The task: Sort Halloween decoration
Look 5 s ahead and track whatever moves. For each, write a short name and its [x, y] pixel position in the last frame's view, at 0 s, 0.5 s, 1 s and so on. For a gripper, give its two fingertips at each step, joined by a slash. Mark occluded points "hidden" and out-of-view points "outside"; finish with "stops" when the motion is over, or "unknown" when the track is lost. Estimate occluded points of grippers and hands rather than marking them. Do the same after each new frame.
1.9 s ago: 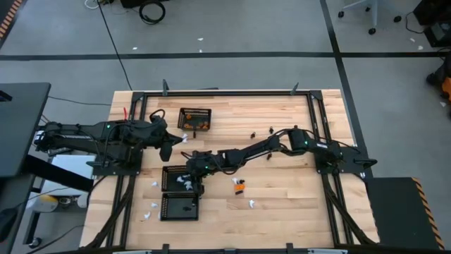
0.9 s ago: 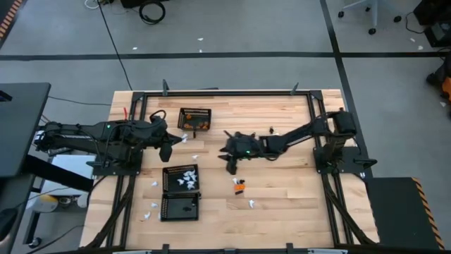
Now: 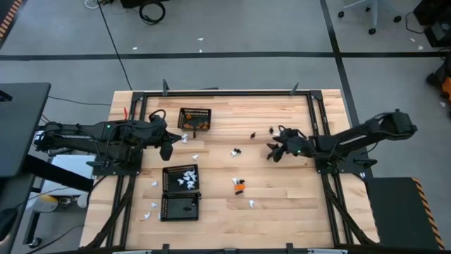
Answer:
small white ghost: [276, 134] [276, 134] [277, 134] [275, 138] [271, 145] [267, 151] [265, 153] [266, 153] [264, 153] [263, 153] [260, 154]
robot's right gripper: [267, 144]/[273, 138] [275, 133]/[282, 129] [272, 134]/[280, 129] [271, 136]/[277, 132] [270, 138]/[273, 136] [261, 150]/[262, 148] [259, 153]/[260, 150] [261, 157]/[261, 149] [263, 156]/[264, 149] [262, 154]/[262, 152] [261, 153]/[261, 152]

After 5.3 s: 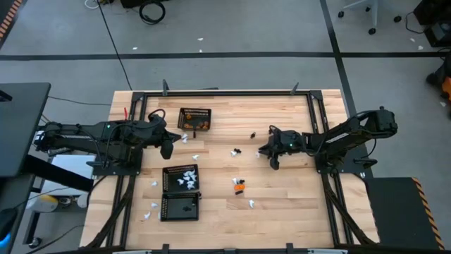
small white ghost: [258, 155] [258, 155] [258, 155] [256, 154] hidden hidden hidden [252, 161] stops
robot's right gripper: [258, 152]/[259, 149] [257, 153]/[258, 146] [251, 156]/[253, 148] [250, 158]/[251, 151] [249, 156]/[249, 155] [246, 157]/[246, 157] [241, 156]/[241, 156] [250, 162]/[250, 156] [253, 163]/[254, 153] [250, 168]/[251, 159] [247, 167]/[248, 162]

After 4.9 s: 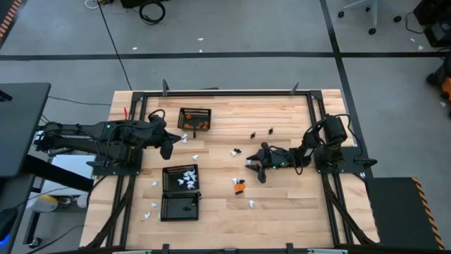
small white ghost: [249, 162] [250, 166] hidden hidden hidden hidden hidden [182, 183] stops
robot's left gripper: [181, 138]/[181, 138] [181, 138]/[181, 139] [181, 138]/[181, 139] [181, 138]/[181, 139] [181, 138]/[181, 138] [181, 138]/[181, 138] [178, 145]/[179, 145] [168, 149]/[168, 149] [167, 146]/[168, 146] [183, 151]/[184, 153] [190, 146]/[191, 147]
robot's right gripper: [246, 168]/[248, 161] [247, 169]/[247, 165] [247, 169]/[247, 167] [245, 167]/[245, 166] [234, 169]/[234, 167] [209, 173]/[209, 171] [183, 177]/[183, 175] [176, 183]/[176, 179] [177, 169]/[176, 164] [218, 160]/[217, 156] [240, 161]/[241, 155]

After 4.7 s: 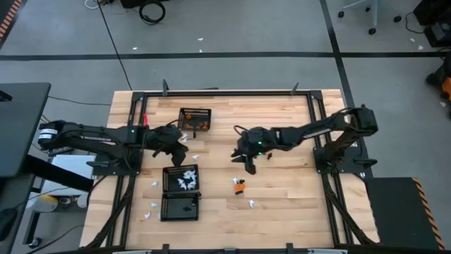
small black decoration: [237, 151] [237, 151] [237, 151] [237, 151] [234, 155] [221, 164] [199, 185] [189, 202] [190, 204] stops
robot's right gripper: [231, 160]/[231, 156] [241, 158]/[243, 149] [236, 156]/[237, 148] [236, 153]/[237, 148] [236, 153]/[237, 152] [223, 164]/[223, 163] [200, 189]/[199, 187] [184, 208]/[184, 206] [184, 206]/[182, 200] [208, 190]/[207, 185] [228, 164]/[229, 160]

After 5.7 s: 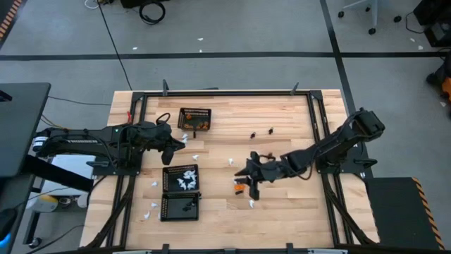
robot's right gripper: [234, 179]/[235, 175] [245, 191]/[246, 187] [247, 186]/[248, 181] [248, 178]/[249, 174] [249, 179]/[250, 175] [252, 181]/[254, 177] [252, 182]/[253, 178] [246, 193]/[247, 188] [248, 205]/[248, 197] [246, 208]/[246, 197] [248, 208]/[248, 202]

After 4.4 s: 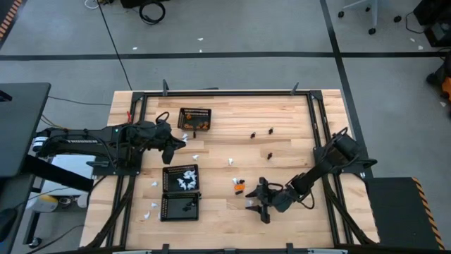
small white ghost: [251, 203] [250, 205] [245, 202] [230, 196] [202, 186] [194, 179] [187, 173] [187, 175] stops
robot's left gripper: [185, 144]/[186, 145] [185, 144]/[186, 146] [185, 144]/[186, 146] [185, 144]/[186, 146] [188, 139]/[189, 140] [188, 140]/[188, 142] [188, 141]/[188, 142] [182, 140]/[182, 141] [179, 145]/[179, 146] [179, 138]/[179, 139] [179, 132]/[180, 133]
robot's right gripper: [245, 207]/[246, 196] [248, 206]/[248, 199] [246, 205]/[246, 202] [228, 197]/[228, 194] [198, 187]/[198, 184] [192, 176]/[192, 173] [187, 172]/[187, 169] [184, 181]/[183, 175] [192, 177]/[191, 168] [234, 172]/[235, 165] [230, 164]/[230, 154]

